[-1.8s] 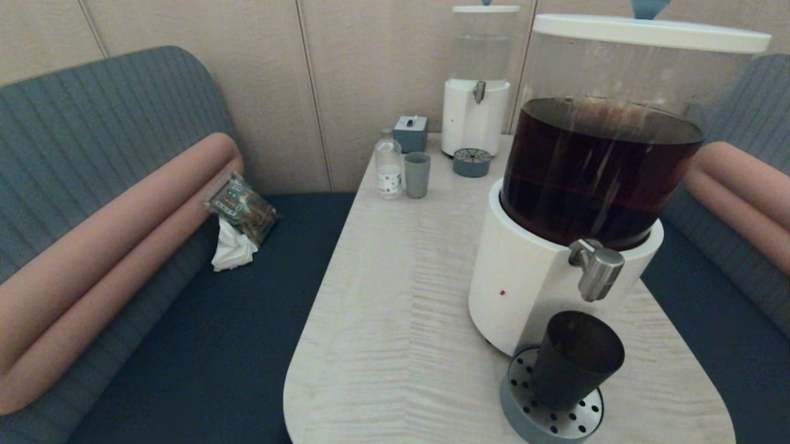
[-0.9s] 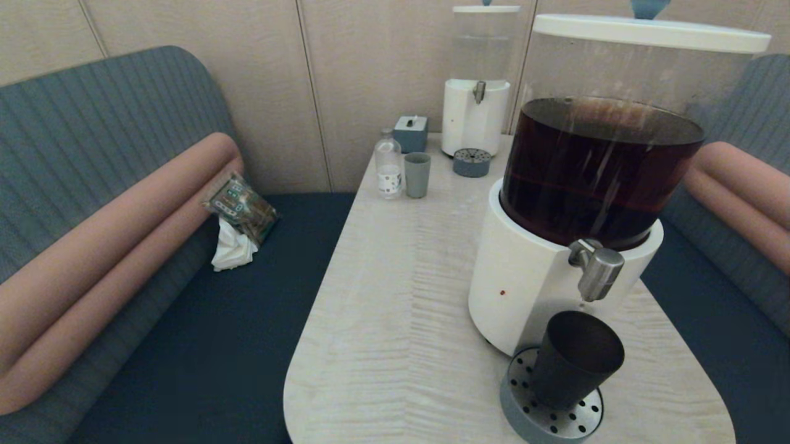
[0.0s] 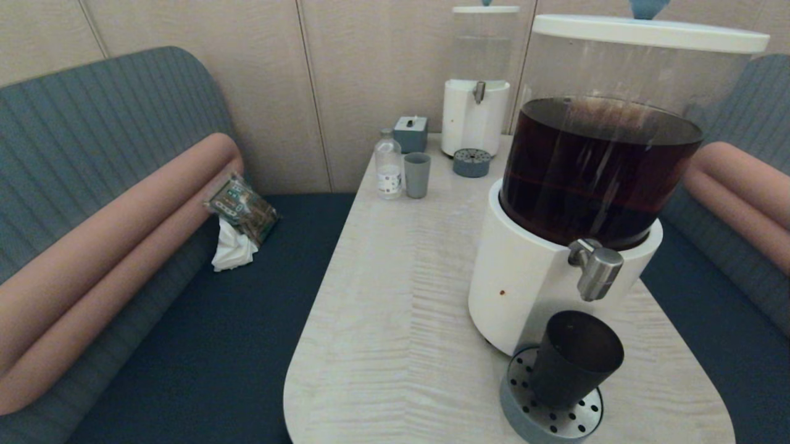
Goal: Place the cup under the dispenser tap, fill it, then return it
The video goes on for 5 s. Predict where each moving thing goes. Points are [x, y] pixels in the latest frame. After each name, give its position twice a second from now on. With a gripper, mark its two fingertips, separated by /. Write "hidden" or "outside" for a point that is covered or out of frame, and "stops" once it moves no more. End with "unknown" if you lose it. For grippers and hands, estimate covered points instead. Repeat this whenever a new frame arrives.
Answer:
black robot gripper: outside [197, 21]/[200, 28] [322, 83]/[323, 89] [400, 153]/[401, 160] [471, 202]/[471, 210] [530, 219]/[532, 226] [553, 235]/[555, 243] [564, 246]/[567, 254] [574, 250]/[576, 257] [585, 252]/[588, 259] [591, 252]/[594, 259]

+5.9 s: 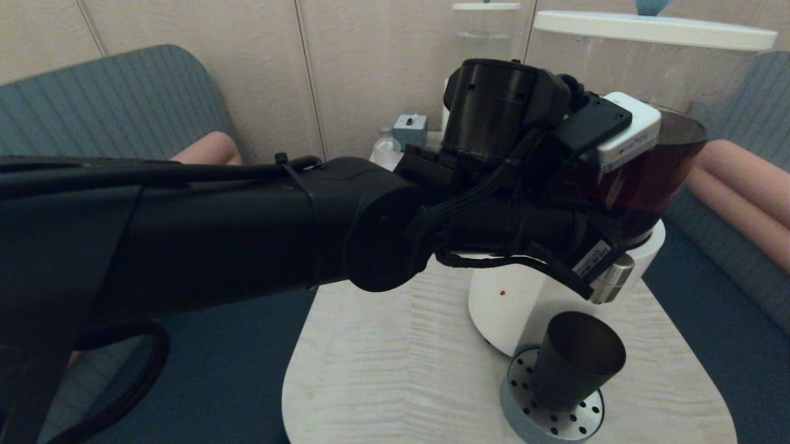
black robot gripper: [602, 252]/[605, 259] [605, 247]/[608, 254] [606, 229]/[608, 236] [588, 209]/[590, 217] [520, 222]/[523, 229] [487, 260]/[490, 271] [483, 301]/[486, 312] [491, 338]/[494, 350] [498, 335]/[514, 366] [505, 333]/[534, 382] [512, 331]/[554, 397]

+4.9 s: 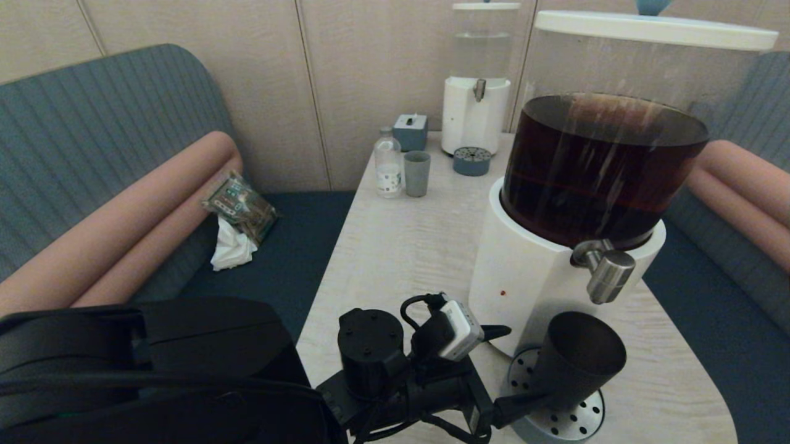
dark plastic cup: [575, 360] [575, 360] [575, 360] [575, 360] [575, 360] [575, 360] [576, 359] [576, 362] [567, 372] [512, 352] [440, 303]
black robot gripper: [511, 331]/[552, 396] [521, 331]/[567, 401] [531, 331]/[583, 405] [541, 329]/[593, 406] [552, 329]/[603, 405] [562, 330]/[614, 405] [569, 338]/[611, 395] [571, 349]/[607, 394] [561, 358]/[596, 405] [508, 340]/[547, 381] [439, 292]/[479, 322]

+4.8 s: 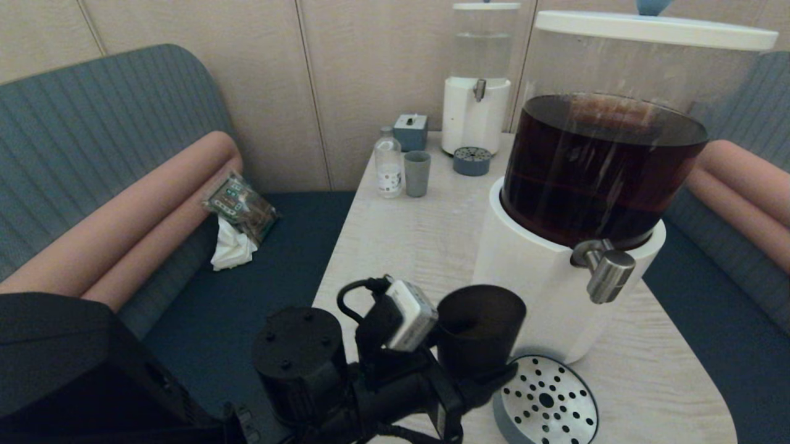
dark plastic cup: [479, 339] [388, 253] [381, 243] [388, 253] [395, 263] [400, 270] stops
black robot gripper: [476, 329]/[517, 366] [388, 242]/[426, 263] [379, 234]/[412, 249] [382, 247]/[417, 263] [385, 259]/[422, 278] [385, 269]/[426, 290] [375, 277]/[417, 303] [350, 276]/[386, 299] outside outside outside

